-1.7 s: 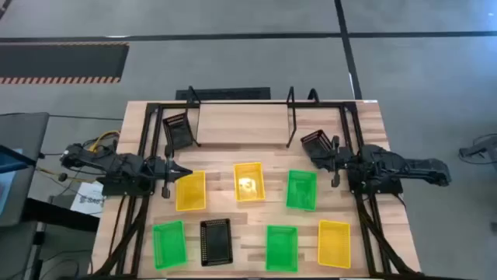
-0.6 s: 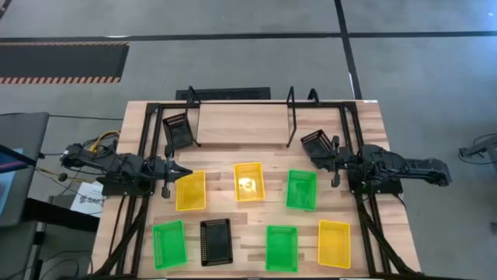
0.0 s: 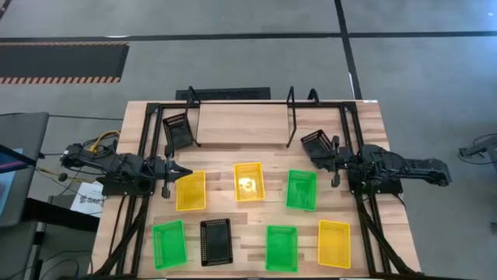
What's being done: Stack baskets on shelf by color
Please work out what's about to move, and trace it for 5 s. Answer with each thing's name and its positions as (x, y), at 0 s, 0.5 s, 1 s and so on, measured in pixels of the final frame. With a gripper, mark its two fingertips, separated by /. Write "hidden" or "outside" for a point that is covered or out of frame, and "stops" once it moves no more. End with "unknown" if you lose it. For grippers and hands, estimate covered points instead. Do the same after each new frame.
robot's left gripper: (193, 173)/(193, 173) (193, 173)/(193, 173) (193, 172)/(193, 172) (193, 170)/(193, 170) (192, 157)/(192, 157) (185, 145)/(185, 145) (175, 164)/(175, 164) (173, 182)/(173, 183) (169, 185)/(178, 186) (172, 190)/(181, 190) (179, 192)/(184, 193)
robot's right gripper: (310, 160)/(310, 158) (310, 160)/(310, 158) (310, 160)/(310, 158) (310, 160)/(310, 158) (316, 149)/(316, 147) (341, 135)/(340, 132) (345, 132)/(344, 130) stops

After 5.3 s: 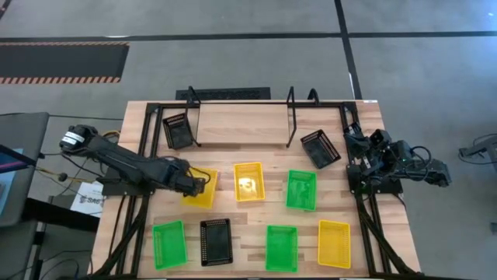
yellow plastic basket: (200, 187) (213, 133) (231, 112) (247, 117) (245, 117) (227, 119) (217, 121) (226, 114) (228, 113) (225, 117) (223, 120)
robot's left gripper: (191, 185)/(191, 185) (204, 121)/(204, 121) (223, 104)/(223, 104) (237, 119)/(237, 119) (235, 119)/(235, 119) (214, 116)/(214, 116) (207, 122)/(207, 122) (213, 114)/(213, 114) (230, 125)/(230, 125) (220, 126)/(220, 126) (211, 121)/(211, 121)

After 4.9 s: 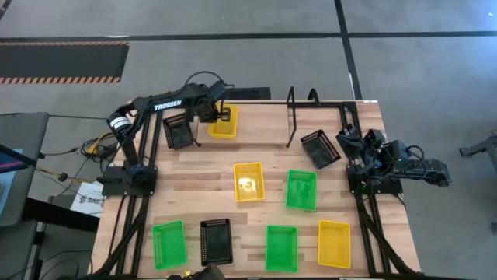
yellow plastic basket: (223, 121) (221, 120) (220, 119) (218, 118) (224, 119) (230, 119) stops
robot's left gripper: (212, 122)/(212, 122) (209, 118)/(209, 118) (209, 119)/(209, 119) (206, 120)/(210, 120) (210, 121)/(216, 122) (218, 122)/(224, 123) (219, 112)/(225, 114) (216, 107)/(223, 112) (210, 123)/(216, 130) (210, 127)/(216, 134) (210, 131)/(216, 138)
robot's right gripper: (337, 137)/(336, 135) (337, 137)/(336, 135) (339, 136)/(338, 134) (339, 136)/(338, 134) (338, 138)/(337, 136) (338, 138)/(337, 136) (337, 138)/(336, 136) (325, 137)/(324, 137) (309, 139)/(309, 139) (338, 156)/(339, 155) (339, 151)/(343, 149)

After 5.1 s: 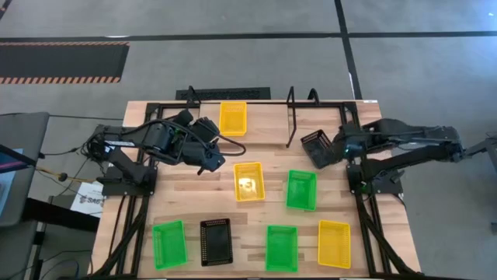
black plastic basket: (321, 149) (321, 149) (321, 149) (321, 149) (321, 149) (323, 151) (332, 156) (312, 134) (266, 123) (260, 119) (264, 116)
robot's left gripper: (210, 131)/(216, 138) (210, 131)/(216, 138) (210, 131)/(216, 138) (210, 131)/(217, 138) (210, 131)/(217, 138) (210, 131)/(217, 138) (210, 132)/(217, 139) (210, 132)/(216, 139) (210, 133)/(216, 140) (206, 131)/(212, 139) (176, 126)/(182, 133)
robot's right gripper: (340, 149)/(344, 147) (345, 140)/(349, 139) (331, 147)/(337, 145) (327, 146)/(335, 143) (323, 144)/(331, 140) (331, 148)/(331, 148) (343, 152)/(343, 152) (314, 126)/(314, 126) (270, 115)/(270, 115) (266, 113)/(266, 113) (273, 111)/(273, 111)

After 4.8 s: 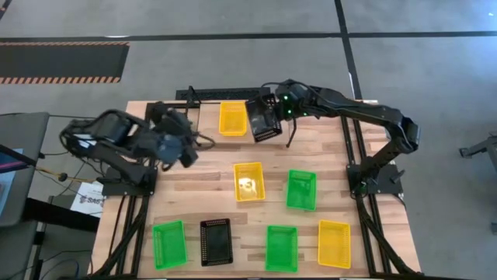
black plastic basket: (263, 118) (266, 113) (253, 115) (239, 117) (240, 120) (248, 123) (244, 123) (245, 130) (249, 126) (253, 122) (255, 125)
robot's left gripper: (191, 124)/(197, 132) (171, 131)/(177, 138) stops
robot's right gripper: (270, 112)/(270, 112) (272, 112)/(272, 112) (265, 121)/(265, 121) (251, 105)/(251, 105) (244, 124)/(244, 124) (258, 120)/(258, 120) (251, 120)/(251, 120) (254, 130)/(254, 130) (256, 125)/(256, 125) (261, 120)/(261, 120) (260, 124)/(260, 124)

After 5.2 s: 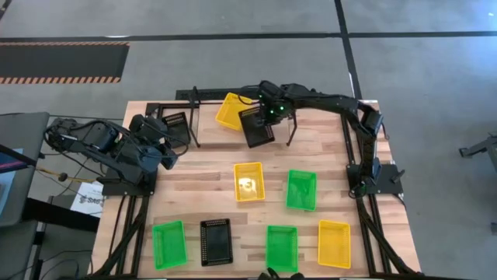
yellow plastic basket: (234, 111) (232, 110) (232, 110) (233, 110) (233, 110) (230, 110) (226, 111) (222, 111) stops
black plastic basket: (256, 127) (260, 122) (266, 119) (267, 120) (267, 121) (264, 121) (259, 121) (253, 123) stops
wooden shelf with black metal frame: (244, 123) (244, 123) (244, 123) (244, 123) (245, 123) (242, 123) (238, 123) (235, 124) stops
robot's right gripper: (264, 125)/(264, 125) (267, 122)/(267, 122) (274, 121)/(274, 121) (276, 120)/(276, 120) (274, 120)/(278, 120) (265, 113)/(271, 112) (260, 114)/(266, 113) (255, 118)/(260, 117) (244, 119)/(248, 118) (243, 130)/(244, 130) (259, 127)/(259, 127)

